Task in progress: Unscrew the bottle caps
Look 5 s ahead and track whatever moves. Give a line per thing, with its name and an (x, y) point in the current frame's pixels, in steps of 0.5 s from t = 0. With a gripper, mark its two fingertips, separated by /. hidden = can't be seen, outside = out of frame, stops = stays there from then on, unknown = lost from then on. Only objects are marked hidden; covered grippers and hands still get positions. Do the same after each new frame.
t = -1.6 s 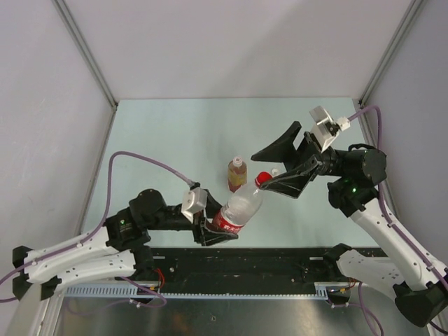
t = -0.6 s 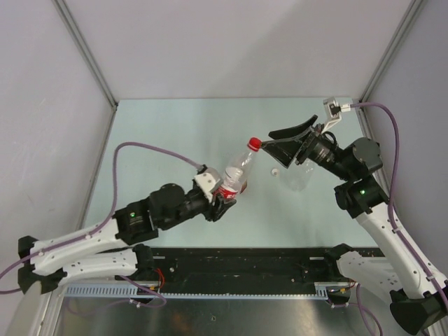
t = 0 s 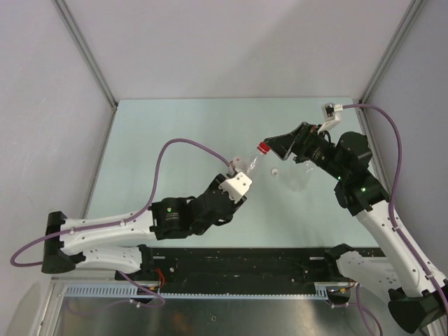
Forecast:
clear bottle with red label: (244, 174) (244, 174) (243, 175) (243, 176) (245, 180) (247, 193) (247, 216) (244, 228) (242, 227) (234, 206) (226, 184)
red bottle cap: (264, 147) (263, 148) (261, 150) (261, 151) (262, 153) (268, 162) (274, 179) (278, 178) (276, 171) (265, 173) (255, 179)
robot's left gripper: (225, 187)/(236, 198) (221, 188)/(233, 198) (222, 189)/(233, 199) (222, 189)/(233, 199) (230, 194)/(240, 206) (244, 209)/(247, 224) (247, 233)/(242, 249) (245, 242)/(236, 258) (244, 239)/(236, 255) (241, 217)/(239, 233) (228, 194)/(233, 207)
robot's right gripper: (266, 139)/(280, 139) (261, 143)/(271, 145) (257, 145)/(263, 147) (257, 145)/(260, 146) (258, 147)/(261, 145) (264, 160)/(264, 153) (273, 185)/(269, 174) (272, 180)/(269, 170) (272, 173)/(270, 162) (260, 165)/(260, 158) (251, 180)/(254, 176)

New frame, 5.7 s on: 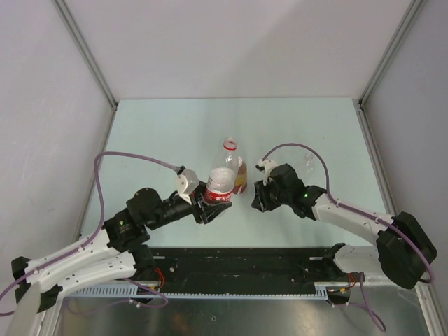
clear bottle with red label: (222, 177) (223, 179) (224, 180) (225, 180) (229, 181) (235, 186) (238, 188) (239, 188) (240, 191) (244, 196) (253, 201)
robot's left gripper: (224, 189)/(231, 202) (224, 191)/(232, 203) (224, 192)/(231, 204) (225, 193)/(232, 205) (227, 195)/(234, 207) (233, 201)/(239, 213) (234, 203)/(240, 215) (235, 203)/(241, 215) (235, 203)/(241, 216) (232, 198)/(244, 220) (229, 195)/(242, 218)
robot's right gripper: (253, 204)/(259, 201) (256, 200)/(268, 195) (253, 195)/(274, 186) (256, 183)/(276, 176) (253, 172)/(263, 159) (253, 163)/(257, 147) (251, 160)/(254, 147) (248, 159)/(251, 151) (248, 160)/(249, 156) (247, 167)/(249, 162) (259, 167)/(264, 163)

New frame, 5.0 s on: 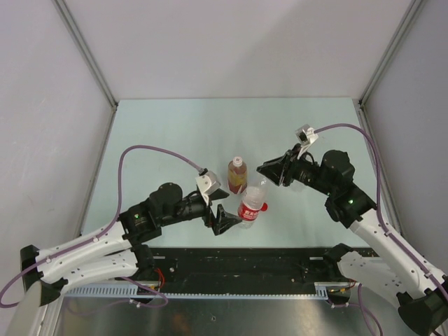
clear bottle with red label: (252, 202) (271, 186) (276, 176) (279, 175) (278, 179) (278, 183) stops
robot's left gripper: (229, 195)/(242, 218) (228, 195)/(241, 217) (229, 196)/(242, 218) (229, 195)/(242, 218) (228, 195)/(242, 218) (228, 195)/(241, 217) (228, 198)/(243, 217) (205, 197)/(224, 204) (190, 194)/(209, 197) stops
robot's right gripper: (259, 167)/(263, 164) (280, 156)/(287, 153) (281, 148)/(288, 145) (278, 155)/(285, 151) (278, 161)/(290, 156) (276, 158)/(298, 149) (266, 151)/(289, 141) (243, 153)/(264, 140) (228, 161)/(248, 149) (233, 162)/(238, 159) (233, 159)/(239, 156)

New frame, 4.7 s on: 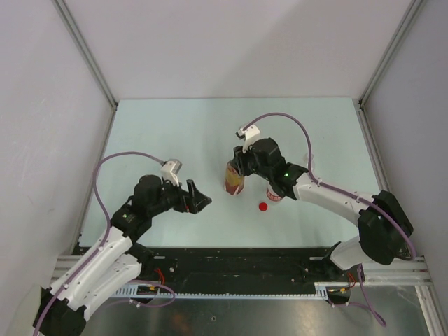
amber drink bottle with white cap: (235, 177) (232, 182) (229, 186) (227, 192) (226, 195) (227, 195) (228, 193) (227, 190) (221, 184) (217, 182) (214, 180)
robot's left gripper: (193, 195)/(210, 199) (192, 191)/(209, 196) (195, 187)/(210, 197) (209, 191)/(218, 206) (222, 199)/(228, 216) (225, 200)/(228, 212) (224, 199)/(229, 211) (220, 198)/(229, 210) (201, 190)/(216, 200) (192, 188)/(208, 197) (193, 189)/(209, 198)
robot's right gripper: (232, 162)/(238, 159) (236, 153)/(241, 150) (237, 162)/(240, 157) (235, 171)/(235, 167) (235, 170)/(234, 165) (236, 170)/(235, 162) (247, 169)/(249, 145) (250, 153)/(259, 137) (246, 147)/(256, 142) (226, 155)/(237, 154) (221, 157)/(229, 158)

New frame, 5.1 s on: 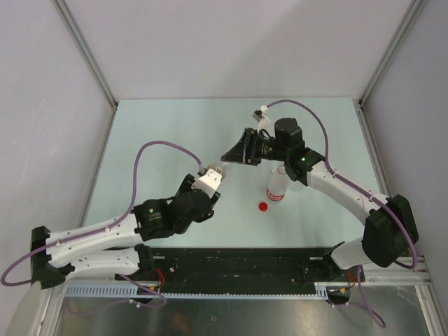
amber drink bottle with white cap: (213, 179) (214, 179) (215, 180) (221, 183) (228, 193) (235, 208) (239, 216) (233, 202) (227, 188) (224, 180) (222, 181)
robot's left gripper: (193, 189)/(209, 199) (193, 189)/(209, 199) (195, 189)/(211, 199) (206, 189)/(221, 201) (225, 200)/(235, 216) (238, 219)/(240, 239) (241, 219)/(242, 239) (232, 202)/(239, 220) (218, 191)/(231, 203) (207, 188)/(222, 199) (206, 190)/(221, 200)
robot's right gripper: (222, 158)/(228, 159) (223, 160)/(226, 161) (223, 160)/(226, 160) (228, 160)/(231, 157) (239, 174)/(238, 167) (249, 195)/(245, 186) (251, 196)/(247, 186) (253, 173)/(257, 145) (245, 146)/(258, 136) (231, 154)/(244, 150) (231, 157)/(236, 156)

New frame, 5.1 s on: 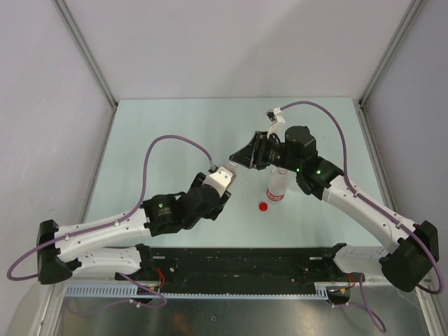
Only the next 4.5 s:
amber drink bottle with white cap: (222, 181) (223, 184) (229, 198) (235, 211) (238, 214) (237, 199) (232, 183) (225, 174) stops
robot's left gripper: (205, 190)/(220, 201) (205, 191)/(221, 202) (218, 197)/(230, 210) (233, 210)/(239, 228) (241, 223)/(241, 242) (236, 205)/(242, 223) (220, 193)/(233, 206) (209, 185)/(224, 194) stops
robot's right gripper: (230, 158)/(235, 157) (230, 159)/(235, 157) (233, 164)/(236, 160) (242, 181)/(241, 173) (249, 196)/(246, 186) (246, 179)/(245, 162) (243, 158)/(252, 139) (237, 145)/(252, 142) (231, 152)/(241, 151) (233, 154)/(236, 153)

